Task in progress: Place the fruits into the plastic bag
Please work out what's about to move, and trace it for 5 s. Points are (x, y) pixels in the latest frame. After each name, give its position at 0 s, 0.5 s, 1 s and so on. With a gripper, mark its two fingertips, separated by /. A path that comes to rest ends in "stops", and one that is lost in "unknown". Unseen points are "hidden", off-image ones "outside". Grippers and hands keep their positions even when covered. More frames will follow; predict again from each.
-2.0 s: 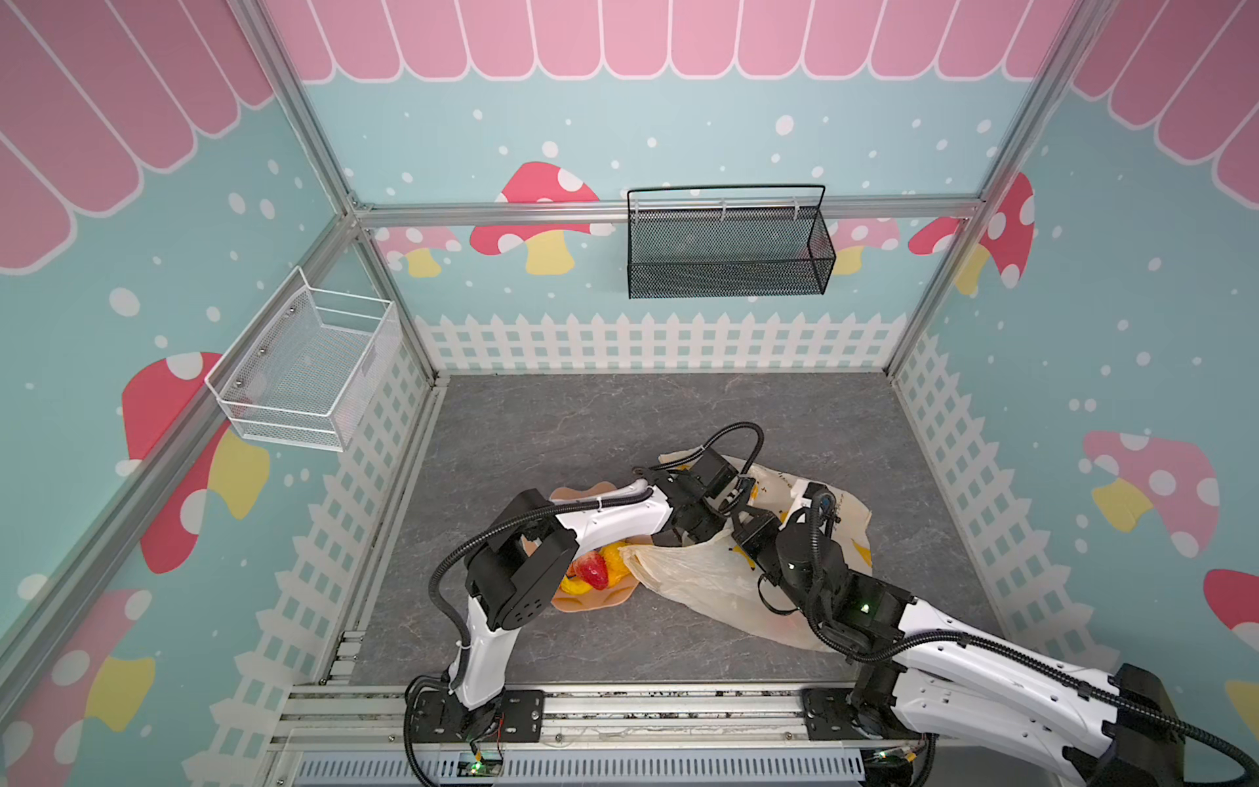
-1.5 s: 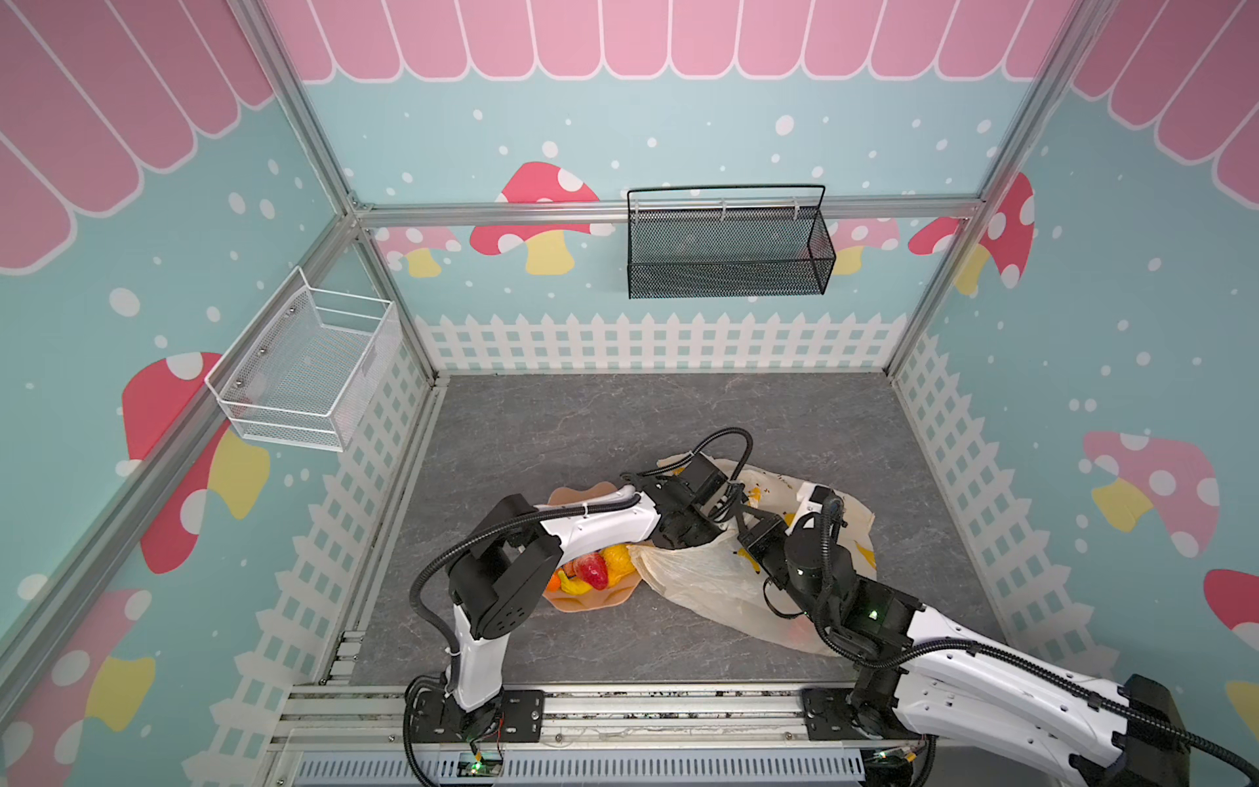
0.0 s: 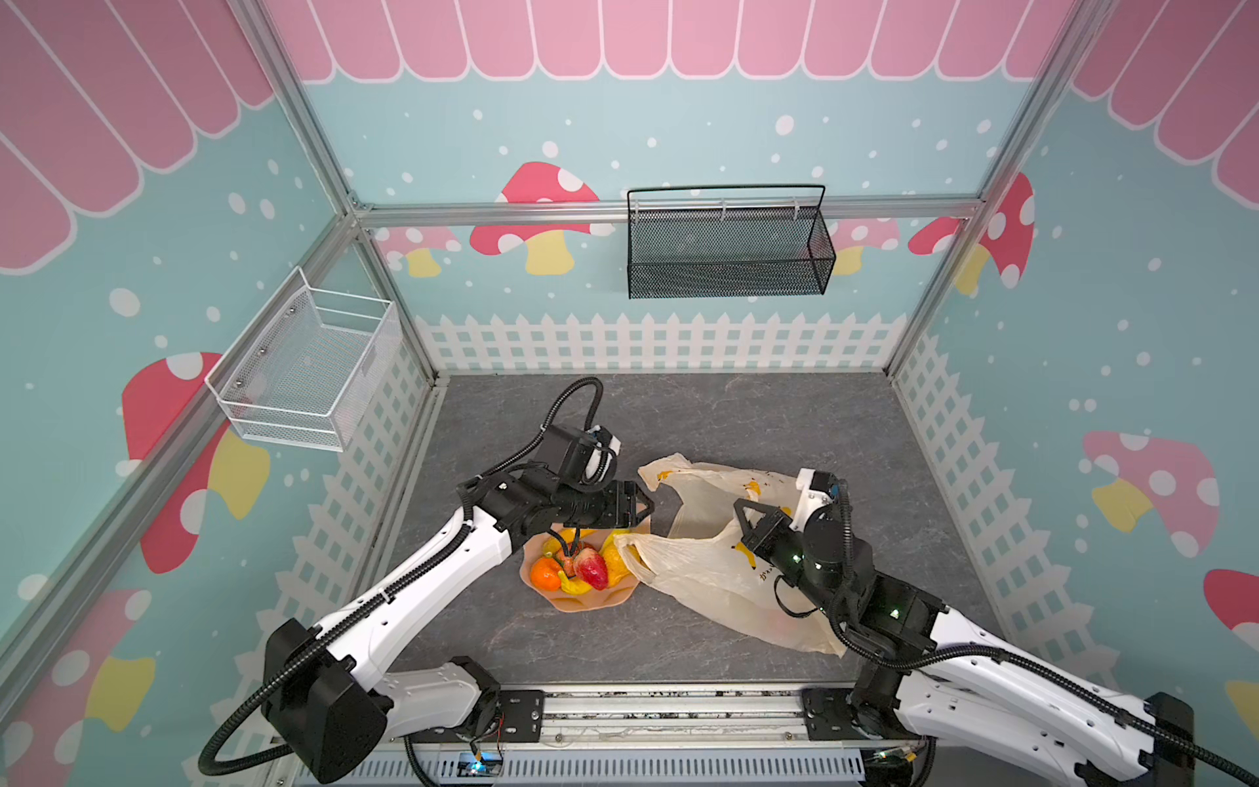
red strawberry-like fruit: (592, 571) (592, 571) (592, 571) (592, 571) (592, 571) (592, 571) (592, 571) (593, 571) (597, 561) (600, 531) (611, 518)
robot's left gripper: (618, 509)/(652, 507) (574, 518)/(613, 516) (570, 529)/(607, 532) (573, 561)/(611, 552) (573, 571)/(609, 556) (572, 571)/(607, 558) (575, 572)/(604, 562) (579, 569)/(601, 562) (584, 557)/(604, 551) (586, 522)/(605, 518) (596, 507)/(613, 508)

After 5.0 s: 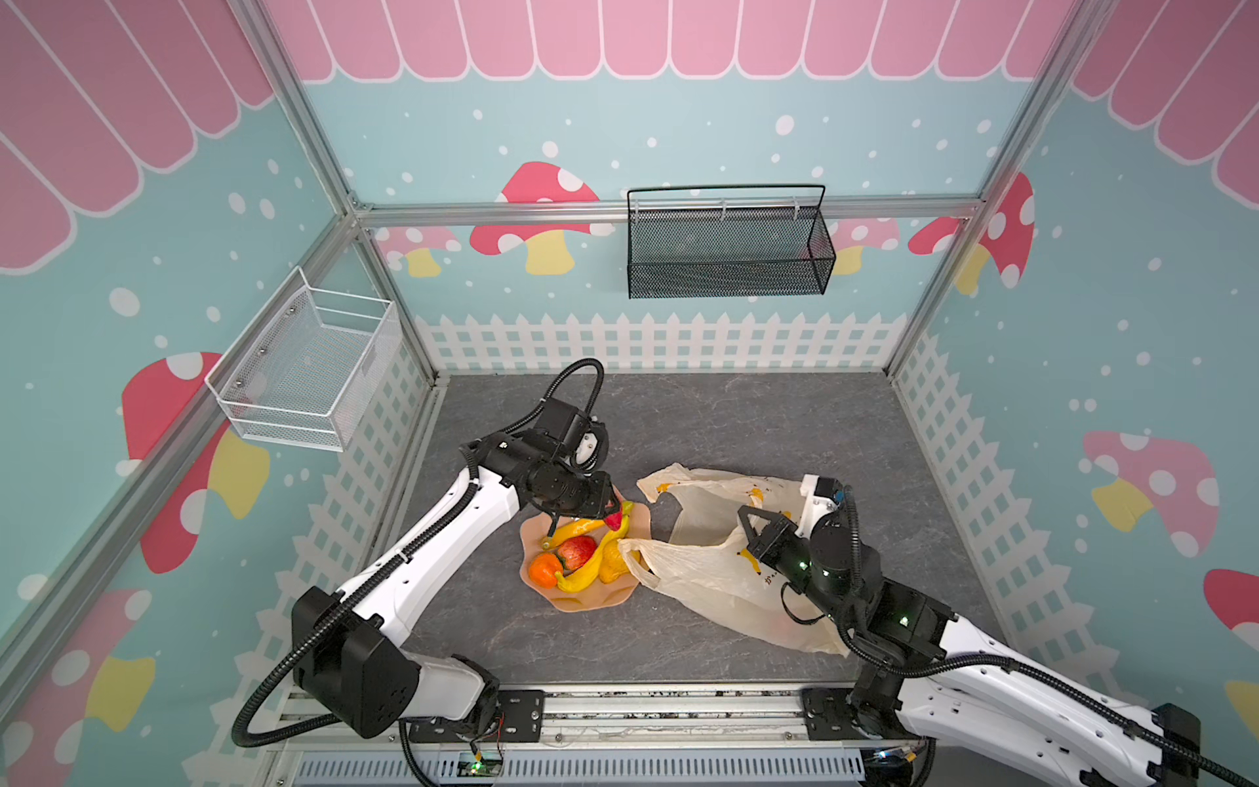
red strawberry-like fruit: (612, 517) (641, 525) (657, 549) (671, 571) hidden hidden hidden hidden hidden hidden hidden
robot's left gripper: (598, 506)/(615, 507) (631, 515)/(646, 521) (656, 543)/(669, 552) (669, 572)/(681, 581) (697, 564)/(710, 572) (727, 576)/(739, 582) (750, 576)/(762, 578) (761, 581)/(778, 581) (758, 586)/(778, 585) (720, 544)/(742, 541) (682, 532)/(705, 531)

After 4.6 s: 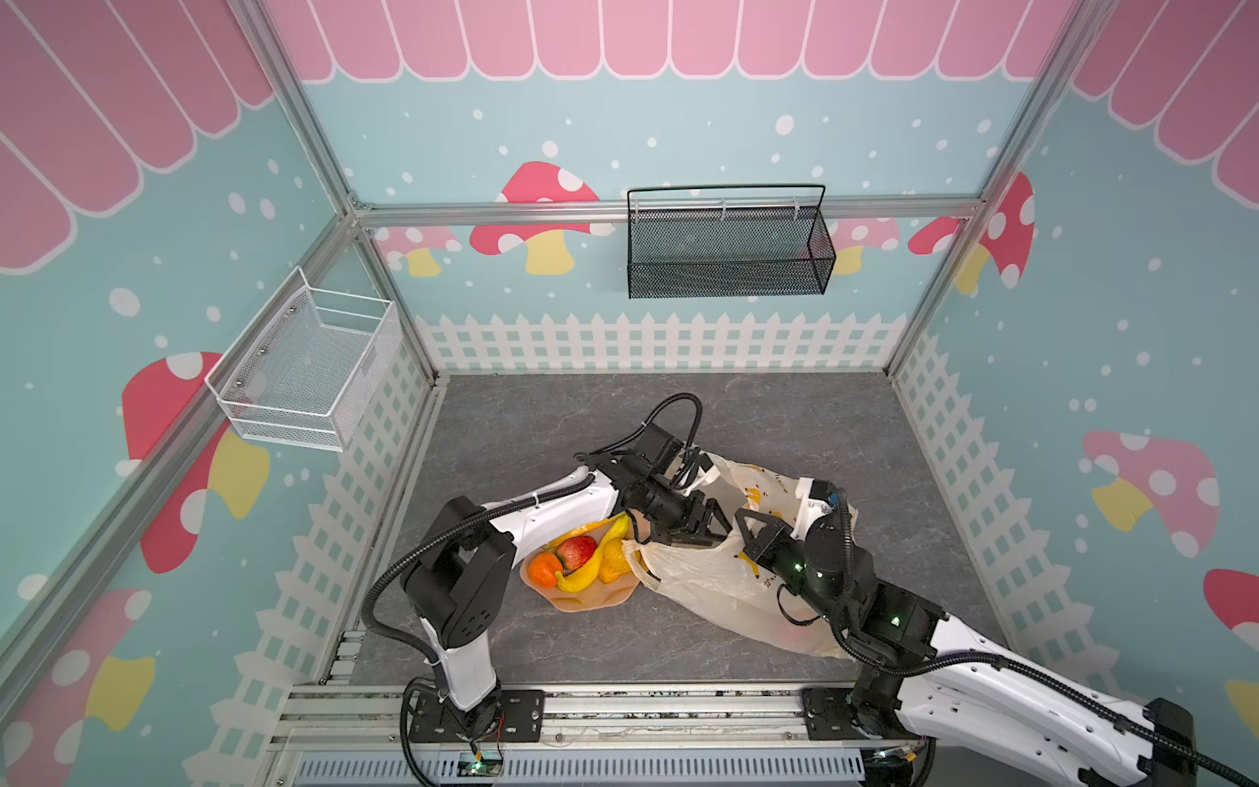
robot's left gripper: (713, 543)/(734, 540) (670, 532)/(695, 532) (612, 524)/(642, 526) (561, 522)/(594, 522) (526, 552)/(559, 545) (526, 572)/(554, 563) (529, 573)/(556, 564) (531, 572)/(559, 563) (535, 572)/(556, 566) (539, 571)/(554, 566) (543, 558)/(557, 554)

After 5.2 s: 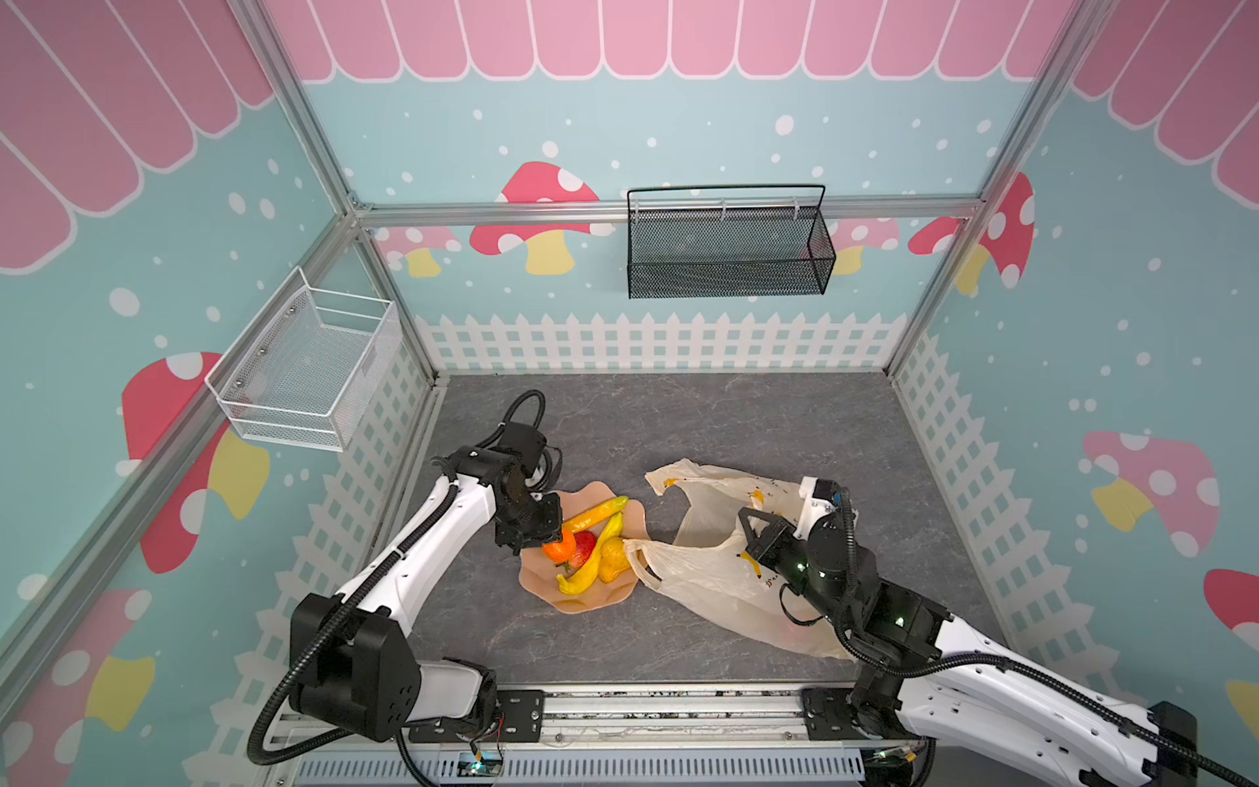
orange: (559, 545) (573, 511) (630, 510) (667, 527) (690, 553) hidden hidden hidden hidden hidden hidden
robot's left gripper: (545, 542)/(558, 539) (554, 504)/(566, 502) (616, 505)/(627, 507) (656, 516)/(666, 518) (676, 553)/(686, 555) (700, 567)/(709, 569) (731, 558)/(741, 559) (748, 559)/(757, 559) (744, 574)/(767, 569) (722, 550)/(744, 540) (703, 535)/(723, 524)

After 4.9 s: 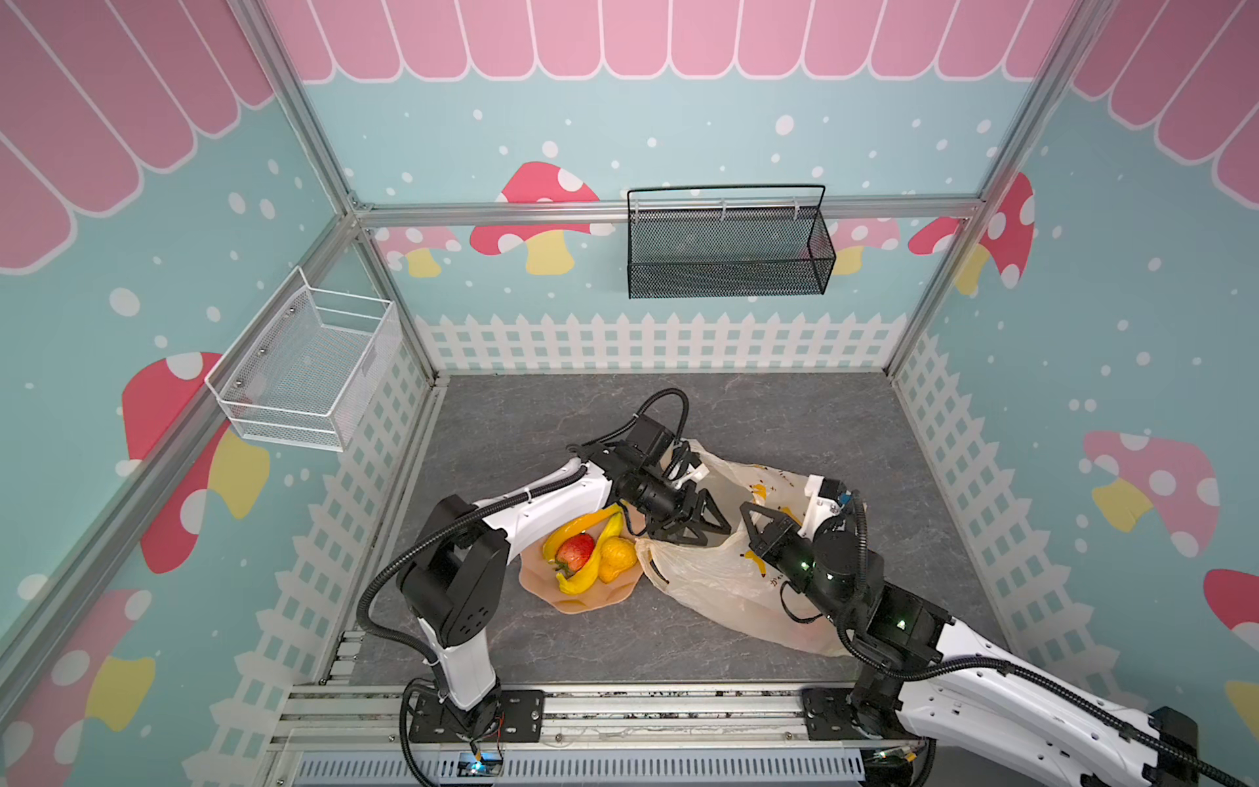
long golden banana: (582, 523) (582, 523) (582, 523) (582, 523) (582, 523) (582, 523) (580, 522) (578, 521) (578, 514) (578, 490) (604, 496)
robot's left gripper: (708, 542)/(728, 532) (679, 514)/(699, 502) (615, 513)/(640, 506) (570, 518)/(599, 521) (571, 513)/(598, 519) (575, 514)/(601, 521) (571, 512)/(593, 520) (570, 516)/(588, 524) (568, 507)/(581, 512) (570, 480)/(583, 483) (602, 485)/(613, 487)

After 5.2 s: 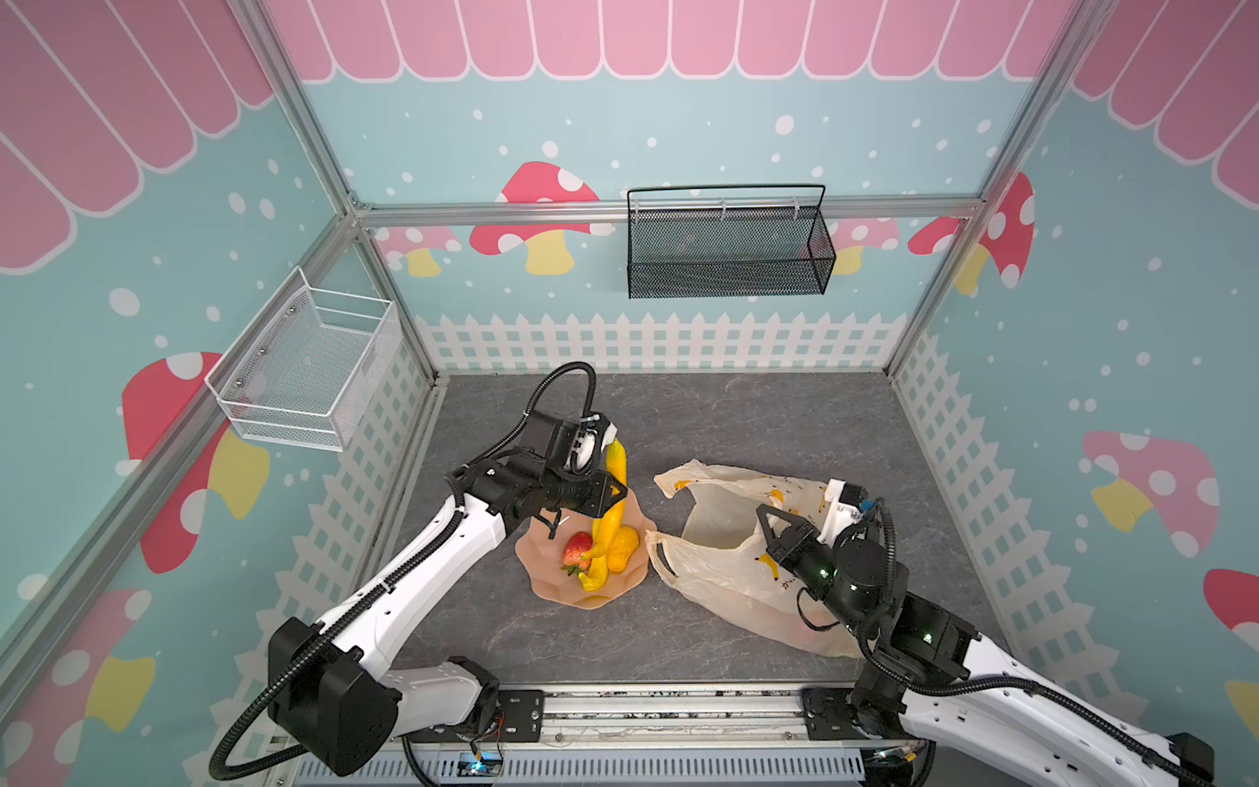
long golden banana: (614, 498) (625, 525) (637, 552) (640, 554) (638, 540) (655, 573) (688, 577) (708, 556) (724, 537) hidden hidden
robot's left gripper: (614, 490)/(624, 493) (642, 525)/(651, 530) (660, 559)/(668, 565) (621, 521)/(630, 529) (637, 516)/(645, 525) (665, 556)/(671, 567) (699, 570)/(706, 578) (710, 553)/(718, 558) (733, 534)/(741, 536) (764, 552)/(772, 554) (771, 551)/(790, 552)

